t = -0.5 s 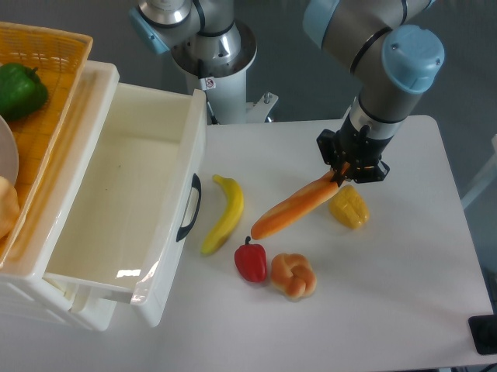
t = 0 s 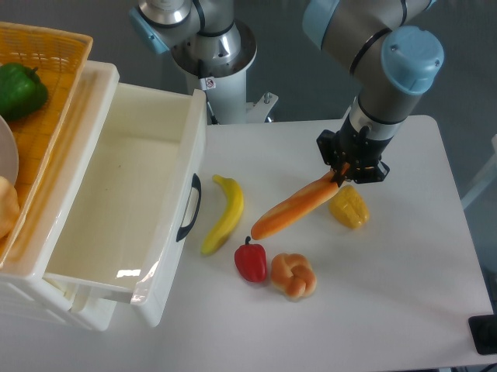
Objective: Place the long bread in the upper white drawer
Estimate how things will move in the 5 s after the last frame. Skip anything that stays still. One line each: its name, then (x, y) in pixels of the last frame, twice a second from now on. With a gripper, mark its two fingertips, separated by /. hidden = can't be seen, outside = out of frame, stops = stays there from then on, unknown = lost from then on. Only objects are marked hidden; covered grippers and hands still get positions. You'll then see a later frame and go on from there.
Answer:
long bread loaf: (297, 206) (292, 193) (287, 181) (269, 169) (234, 157) (190, 154) (147, 165) (120, 182) (113, 192) (115, 200) (125, 202)
gripper: (339, 184)/(339, 184) (342, 181)/(342, 181) (333, 149)/(333, 149) (301, 133)/(301, 133) (264, 117)/(264, 117) (222, 110)/(222, 110) (177, 122)/(177, 122) (156, 142)/(156, 142) (148, 151)/(147, 151) (152, 159)/(148, 159) (167, 166)/(146, 160)

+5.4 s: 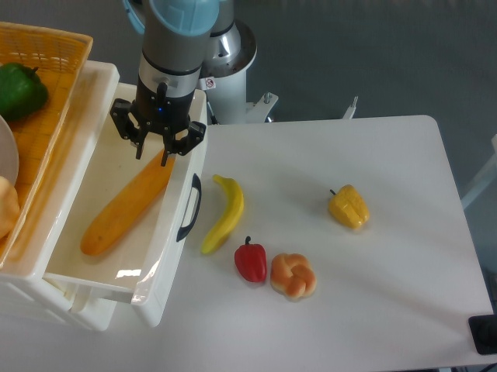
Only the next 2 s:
gripper: (168, 166)/(142, 158) (193, 164)/(165, 158) (262, 166)/(221, 160) (294, 180)/(244, 174) (312, 197)/(260, 187)

